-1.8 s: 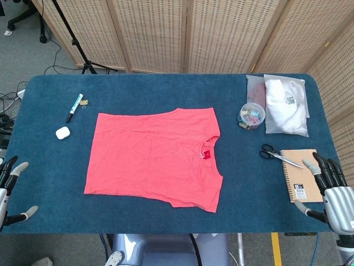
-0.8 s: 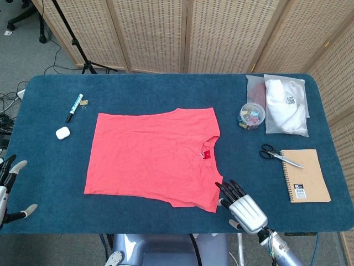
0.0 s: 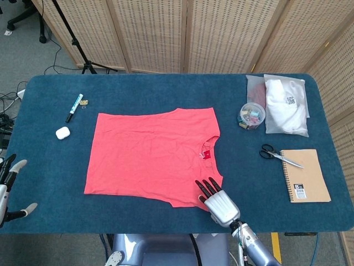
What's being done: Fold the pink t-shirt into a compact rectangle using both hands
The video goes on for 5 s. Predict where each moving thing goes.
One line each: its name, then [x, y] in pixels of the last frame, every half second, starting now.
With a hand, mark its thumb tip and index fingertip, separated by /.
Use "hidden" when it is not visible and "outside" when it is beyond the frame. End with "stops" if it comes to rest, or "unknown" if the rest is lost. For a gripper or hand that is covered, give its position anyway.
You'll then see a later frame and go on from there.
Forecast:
left hand: [36, 204]/[27, 161] [37, 204]/[27, 161] [40, 203]/[31, 160] [54, 204]/[50, 163] [72, 205]/[74, 174] [82, 204]/[87, 182] [86, 198]/[91, 182] [89, 195]/[92, 182] [90, 193]/[93, 184] [90, 192]/[93, 186] [91, 192]/[93, 188]
right hand: [212, 216]/[200, 198] [209, 208]/[198, 194] [208, 206]/[198, 195] [208, 206]/[198, 197] [208, 207]/[199, 199] [209, 206]/[200, 198] stops

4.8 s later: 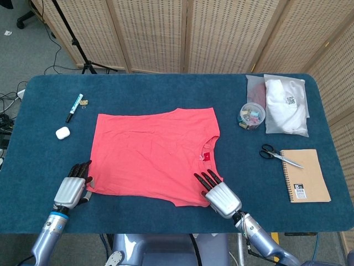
pink t-shirt: [155, 158] [156, 164] [157, 175] [158, 189] [158, 195] [158, 189] [159, 175] [159, 172] [160, 170] stops
left hand: [91, 192]/[93, 187] [90, 197]/[93, 193] [89, 210]/[93, 205] [87, 223]/[92, 219] [88, 229]/[92, 225] [84, 207]/[88, 202] [81, 184]/[83, 180] [83, 173]/[85, 169] [90, 162]/[92, 158] [94, 161]/[95, 156] [95, 159]/[95, 153]
right hand: [211, 205]/[203, 196] [209, 214]/[200, 206] [207, 230]/[198, 224] [209, 248]/[199, 244] [212, 251]/[203, 247] [214, 221]/[209, 216] [214, 187]/[211, 181] [211, 168]/[208, 162] [208, 157]/[206, 152] [205, 153]/[203, 148] [208, 148]/[205, 143]

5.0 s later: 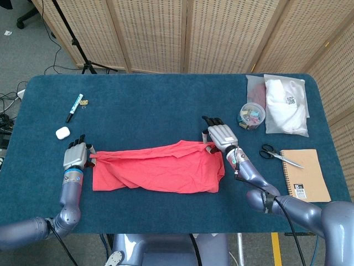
left hand: [95, 159]/[96, 154] [95, 157]/[91, 136] [90, 153]/[86, 131] [85, 153]/[82, 129] [82, 159]/[82, 134] [88, 159]/[88, 134] [98, 157]/[97, 133] [101, 157]/[102, 146] [103, 158]/[105, 147] stops
right hand: [207, 148]/[205, 143] [209, 147]/[207, 142] [213, 150]/[205, 123] [222, 152]/[217, 116] [251, 174]/[248, 134] [264, 190]/[265, 148] [263, 190]/[264, 148] [263, 190]/[263, 149] [262, 191]/[262, 150] [261, 192]/[261, 151] [261, 192]/[259, 151]

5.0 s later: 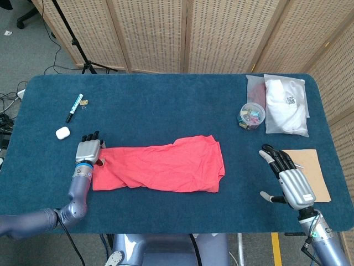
pink t-shirt: [160, 166] [160, 166] [160, 166] [160, 166] [160, 166] [146, 165] [121, 164] [116, 164] [127, 163] [138, 163] [141, 163]
left hand: [104, 159]/[105, 149] [103, 163]/[105, 151] [103, 161]/[105, 151] [103, 162]/[104, 155] [101, 161]/[101, 153] [84, 159]/[85, 151] [59, 157]/[60, 148] [67, 152]/[67, 143] [95, 144]/[96, 135] [125, 142]/[127, 134] [140, 146]/[143, 137]

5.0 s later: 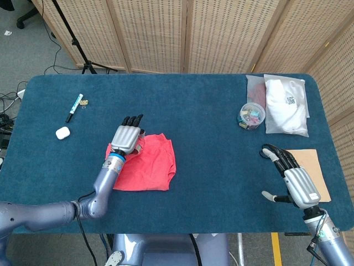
left hand: [140, 146]/[143, 137] [150, 152]/[153, 142] [143, 150]/[150, 122] [124, 151]/[132, 124] [119, 156]/[128, 136] [123, 158]/[132, 141] [125, 158]/[132, 146] [127, 157]/[134, 147] [137, 162]/[145, 154] [152, 172]/[163, 165] [160, 179]/[179, 169]
right hand: [262, 192]/[263, 149] [262, 192]/[263, 149] [262, 193]/[263, 150] [261, 194]/[261, 151] [260, 194]/[259, 152] [260, 194]/[259, 152] [260, 194]/[259, 152] [259, 195]/[258, 153] [257, 198]/[256, 155] [256, 200]/[253, 158] [256, 200]/[253, 158]

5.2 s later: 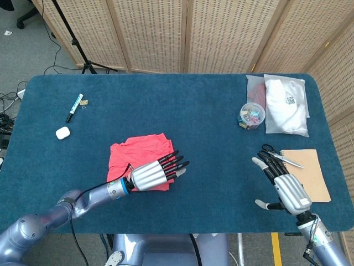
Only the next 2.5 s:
left hand: [163, 181]/[185, 170] [146, 166]/[165, 144] [131, 165]/[141, 138] [126, 168]/[132, 140] [117, 164]/[121, 132] [108, 160]/[107, 123]

